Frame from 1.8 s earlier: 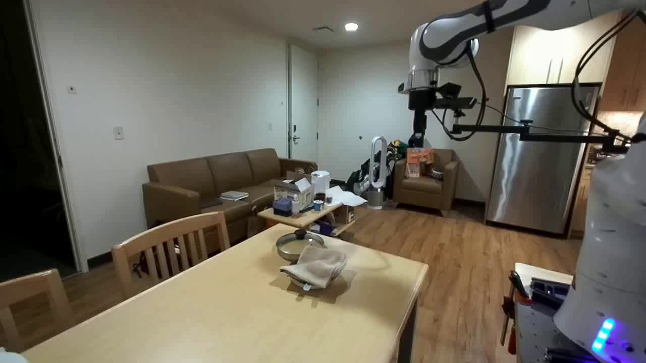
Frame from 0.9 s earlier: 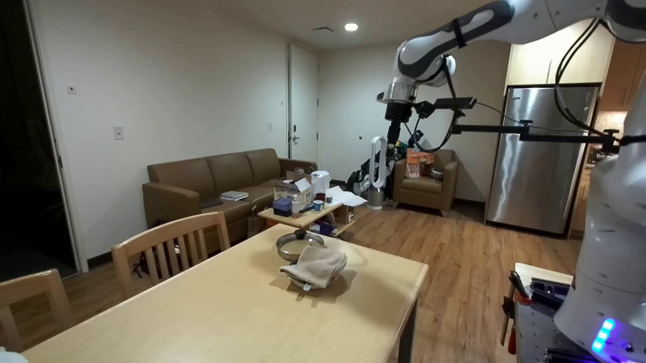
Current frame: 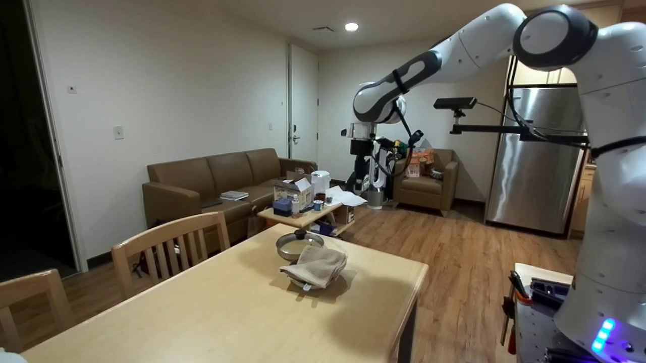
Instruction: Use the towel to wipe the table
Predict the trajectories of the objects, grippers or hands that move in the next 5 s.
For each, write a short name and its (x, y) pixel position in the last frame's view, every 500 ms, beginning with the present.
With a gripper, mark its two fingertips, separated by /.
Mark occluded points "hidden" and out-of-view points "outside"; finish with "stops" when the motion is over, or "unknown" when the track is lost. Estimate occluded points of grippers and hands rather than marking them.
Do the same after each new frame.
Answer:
gripper: (358, 185)/(358, 190) (318, 200)/(323, 209) (311, 210)/(319, 218) (311, 229)/(326, 233) (308, 229)/(324, 235) (300, 247)/(321, 251) (297, 251)/(319, 255) (303, 255)/(324, 259) (308, 260)/(326, 263) (312, 262)/(320, 263) (310, 261)/(320, 262)

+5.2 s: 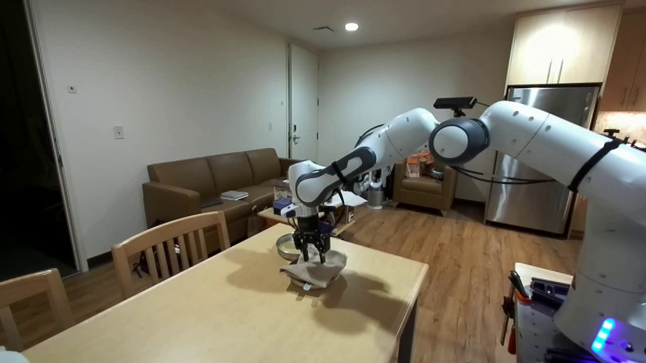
beige towel: (315, 268) (315, 268) (315, 269) (315, 269) (315, 268) (314, 269) (310, 266) (306, 263) (297, 257) (278, 252) (274, 280)
gripper: (308, 260)/(322, 262) (304, 261)/(324, 263) (308, 265)/(323, 267) (309, 260)/(314, 261) (306, 256)/(311, 257) (306, 262)/(320, 263) (313, 267)/(320, 268) (316, 268)/(317, 268) (294, 242)/(296, 242) (281, 234)/(283, 234) (278, 269)/(280, 269)

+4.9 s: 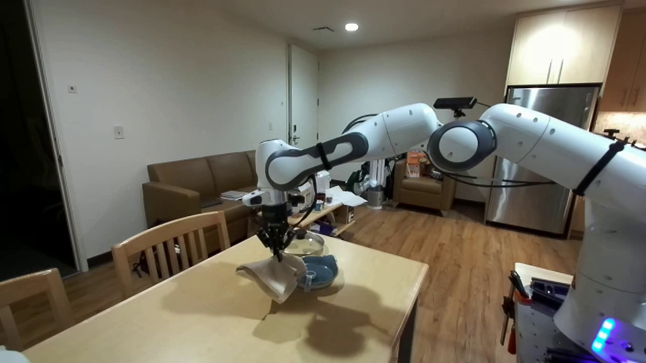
beige towel: (275, 276) (274, 290) (274, 286) (275, 281) (285, 248) (279, 251) (273, 270) (266, 290) (265, 307) (276, 320) (288, 329)
gripper: (278, 259)/(279, 259) (277, 274)/(279, 274) (276, 267)/(278, 266) (277, 265)/(279, 265) (285, 234)/(287, 235) (283, 237)/(284, 237) (259, 253)/(261, 254) (249, 279)/(251, 280) (271, 302)/(273, 302) (277, 313)/(280, 313) (293, 324)/(296, 323)

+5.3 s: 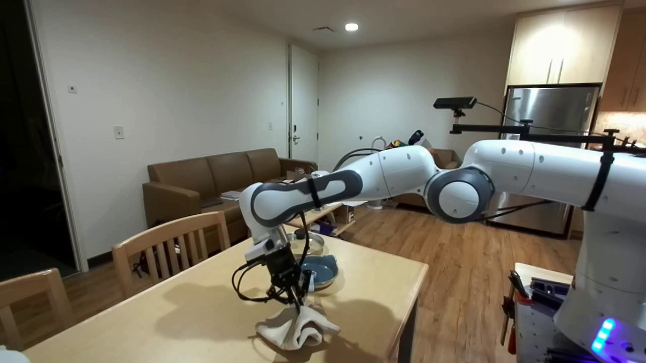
beige towel: (296, 328) (301, 321) (301, 321) (297, 322) (294, 319) (283, 309) (270, 297) (267, 295) (268, 298) (274, 323) (281, 348)
gripper: (302, 314)/(304, 313) (304, 305)/(306, 304) (304, 305)/(306, 304) (301, 305)/(303, 304) (298, 315)/(300, 314) (288, 301)/(290, 300) (273, 286)/(275, 285) (269, 283)/(271, 282) (270, 287)/(271, 286) (285, 305)/(287, 304) (284, 343)/(285, 341)

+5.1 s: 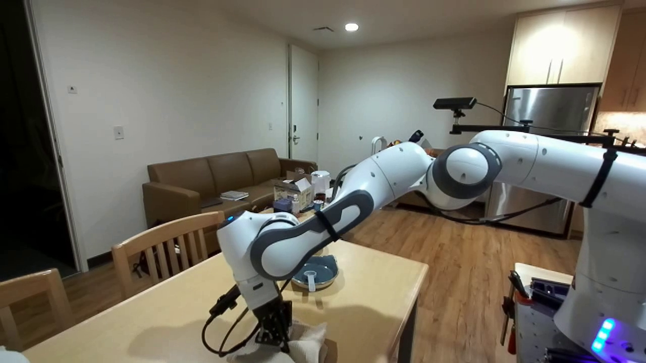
beige towel: (282, 351) (303, 343) (313, 332) (305, 316) (298, 301) (302, 304) (315, 319) (327, 335) (329, 333) (328, 329) (326, 325)
gripper: (287, 348)/(288, 346) (315, 349)/(316, 347) (316, 324)/(317, 322) (304, 294)/(305, 292) (299, 289)/(301, 287) (295, 300)/(296, 298) (315, 311)/(315, 309) (330, 330)/(330, 328) (333, 327)/(334, 325) (334, 321)/(334, 319) (331, 318)/(332, 316)

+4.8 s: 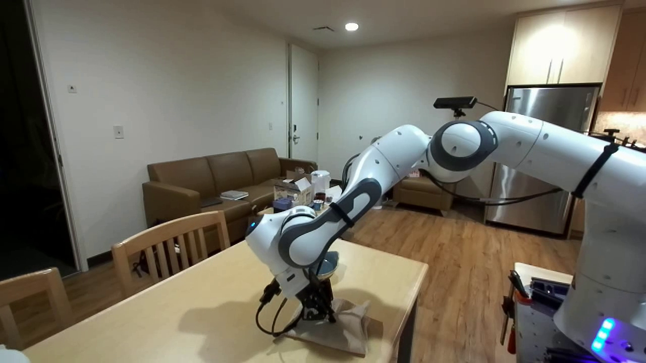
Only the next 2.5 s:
gripper: (334, 319)/(334, 317) (330, 316)/(331, 314) (330, 316)/(331, 314) (326, 320)/(332, 310) (296, 314)/(310, 294) (291, 313)/(310, 290)

